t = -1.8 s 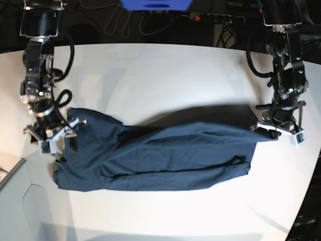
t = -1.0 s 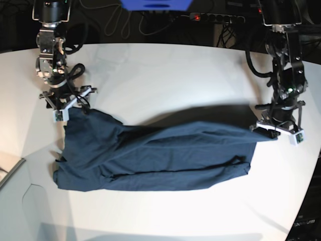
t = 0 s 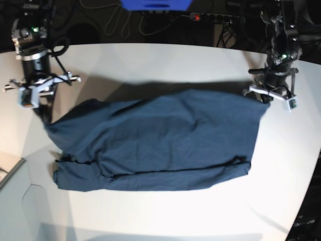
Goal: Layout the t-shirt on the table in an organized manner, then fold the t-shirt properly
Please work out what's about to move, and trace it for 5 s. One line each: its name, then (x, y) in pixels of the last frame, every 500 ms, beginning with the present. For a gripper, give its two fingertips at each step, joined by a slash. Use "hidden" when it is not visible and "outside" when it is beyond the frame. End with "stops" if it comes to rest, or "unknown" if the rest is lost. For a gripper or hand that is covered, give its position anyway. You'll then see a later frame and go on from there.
dark blue t-shirt: (155, 140) (155, 134) (155, 128) (156, 125) (156, 124) (155, 126) (154, 128) (152, 149) (140, 203) (103, 233) (148, 200)
robot's left gripper: (267, 100)/(266, 101) (266, 105)/(266, 105) (266, 99)/(254, 104) (268, 82)/(257, 89) (270, 73)/(254, 81) (265, 70)/(249, 78) (251, 76)/(250, 77) (265, 151)/(264, 151) outside outside (265, 197)/(264, 197)
robot's right gripper: (48, 122)/(47, 122) (38, 95)/(37, 95) (42, 90)/(41, 90) (44, 93)/(43, 93) (47, 94)/(46, 93) (47, 94)/(46, 93) (47, 92)/(45, 92) (52, 146)/(51, 146) outside outside (38, 205)/(37, 205)

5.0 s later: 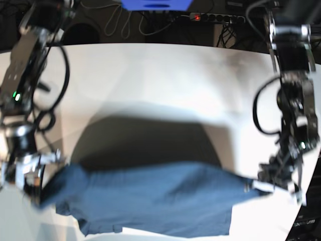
dark blue t-shirt: (148, 200) (155, 154) (160, 146) (170, 135) (177, 133) (177, 140) (174, 149) stops
robot's left gripper: (265, 197)/(264, 197) (285, 122)/(284, 123) (290, 109)/(289, 109) (315, 119)/(314, 119) (310, 109)/(309, 109) (310, 102)/(310, 103) (307, 136)/(307, 136) (297, 138)/(292, 144) (300, 138)/(291, 147) (300, 137)/(291, 146) (300, 133)/(290, 142)
robot's right gripper: (38, 205)/(37, 205) (51, 111)/(50, 111) (52, 78)/(50, 78) (96, 56)/(95, 56) (98, 57)/(97, 57) (98, 97)/(96, 97) (102, 154)/(101, 155) (110, 146)/(106, 147) (100, 123)/(82, 127) (121, 90)/(104, 94) (110, 95)/(94, 98)

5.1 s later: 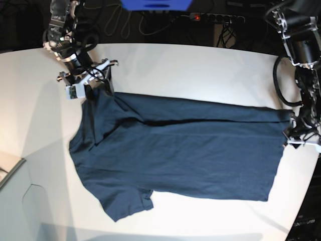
dark blue t-shirt: (174, 151) (174, 151) (172, 151) (161, 143) (155, 140) stops
robot's left gripper: (300, 132)/(290, 142) (300, 133)/(290, 142) (302, 122)/(292, 131) (308, 122)/(299, 131) (294, 114)/(281, 123) (285, 100)/(269, 113) (271, 111)/(261, 118) (271, 136)/(270, 136) (278, 137)/(263, 149) (282, 109)/(262, 121) (281, 102)/(264, 113)
robot's right gripper: (111, 95)/(95, 98) (102, 99)/(101, 99) (78, 105)/(76, 105) (66, 86)/(65, 86) (49, 89)/(48, 89) (47, 88)/(37, 87) (47, 83)/(38, 83) (47, 83)/(38, 83) (47, 83)/(38, 83) (48, 96)/(35, 96) (53, 91)/(38, 91)

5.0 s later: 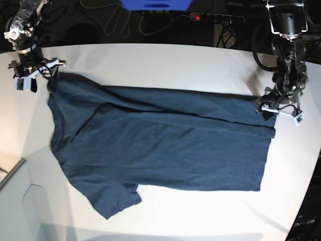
dark blue t-shirt: (154, 140) (155, 140) (159, 137) (155, 126) (153, 133) (154, 127) (154, 115) (154, 112) (154, 110) stops
robot's left gripper: (281, 102)/(264, 113) (276, 106)/(276, 107) (285, 111)/(284, 112) (283, 98)/(282, 98) (282, 110)/(281, 111) (286, 95)/(285, 95) (282, 76)/(281, 77) (281, 71)/(280, 72) (290, 79)/(276, 88) (292, 132)/(279, 145) (293, 134)/(273, 150)
robot's right gripper: (53, 91)/(38, 91) (59, 87)/(45, 85) (57, 86)/(56, 86) (47, 84)/(46, 84) (33, 106)/(32, 106) (38, 90)/(36, 90) (45, 66)/(43, 66) (47, 59)/(42, 59) (43, 72)/(27, 74) (56, 144)/(40, 145) (67, 162)/(53, 161)

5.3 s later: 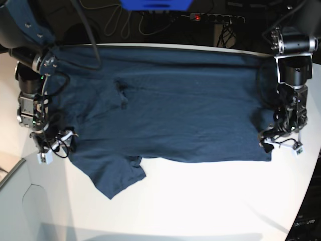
dark blue t-shirt: (154, 109) (154, 109) (154, 109) (153, 103) (153, 94) (154, 91) (155, 91) stops
robot's left gripper: (288, 131)/(268, 145) (286, 130)/(264, 142) (272, 136)/(265, 139) (265, 134)/(264, 134) (267, 115)/(266, 115) (272, 110)/(261, 115) (287, 123)/(270, 132) (283, 122)/(268, 133) (276, 130)/(269, 134) (270, 134)/(269, 134) (276, 148)/(275, 149)
robot's right gripper: (73, 151)/(59, 151) (72, 145)/(58, 145) (68, 144)/(64, 144) (60, 136)/(59, 136) (58, 113)/(57, 113) (59, 106)/(56, 107) (61, 119)/(47, 123) (67, 127)/(53, 130) (66, 136)/(52, 138) (70, 145)/(56, 147) (92, 144)/(76, 149)

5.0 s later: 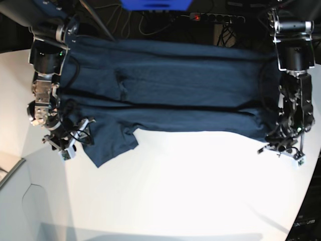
dark blue t-shirt: (157, 92) (157, 93) (158, 95) (160, 98) (161, 96) (161, 83) (159, 79) stops
robot's left gripper: (276, 148)/(275, 149) (276, 149)/(276, 150) (277, 149)/(276, 149) (284, 157)/(283, 158) (283, 152)/(282, 152) (296, 129)/(295, 130) (287, 106)/(286, 106) (286, 102)/(286, 103) (290, 94)/(279, 100) (294, 89)/(283, 96) (291, 80)/(275, 90)
robot's right gripper: (92, 144)/(76, 149) (86, 135)/(71, 140) (87, 137)/(86, 137) (78, 164)/(77, 165) (71, 144)/(70, 145) (68, 116)/(67, 116) (74, 91)/(73, 91) (75, 82)/(74, 83) (79, 76)/(68, 81) (86, 82)/(70, 87) (103, 79)/(88, 84)

